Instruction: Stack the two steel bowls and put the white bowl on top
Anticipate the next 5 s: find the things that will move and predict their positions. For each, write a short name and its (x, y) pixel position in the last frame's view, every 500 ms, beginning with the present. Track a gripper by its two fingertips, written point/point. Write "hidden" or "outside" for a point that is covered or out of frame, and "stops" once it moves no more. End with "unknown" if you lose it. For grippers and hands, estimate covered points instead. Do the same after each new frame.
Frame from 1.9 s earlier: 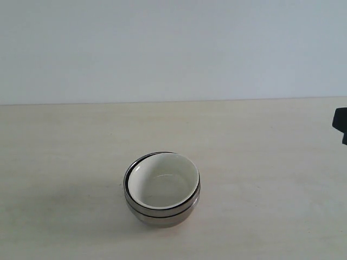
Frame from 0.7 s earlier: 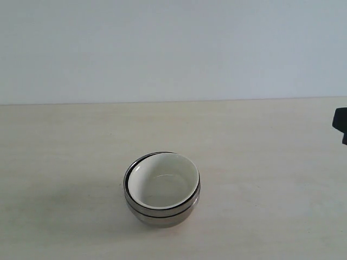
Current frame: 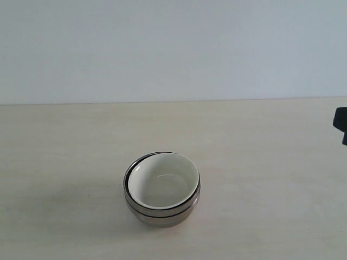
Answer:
robot's right gripper: (339, 116)/(339, 116) outside outside outside outside outside outside stops

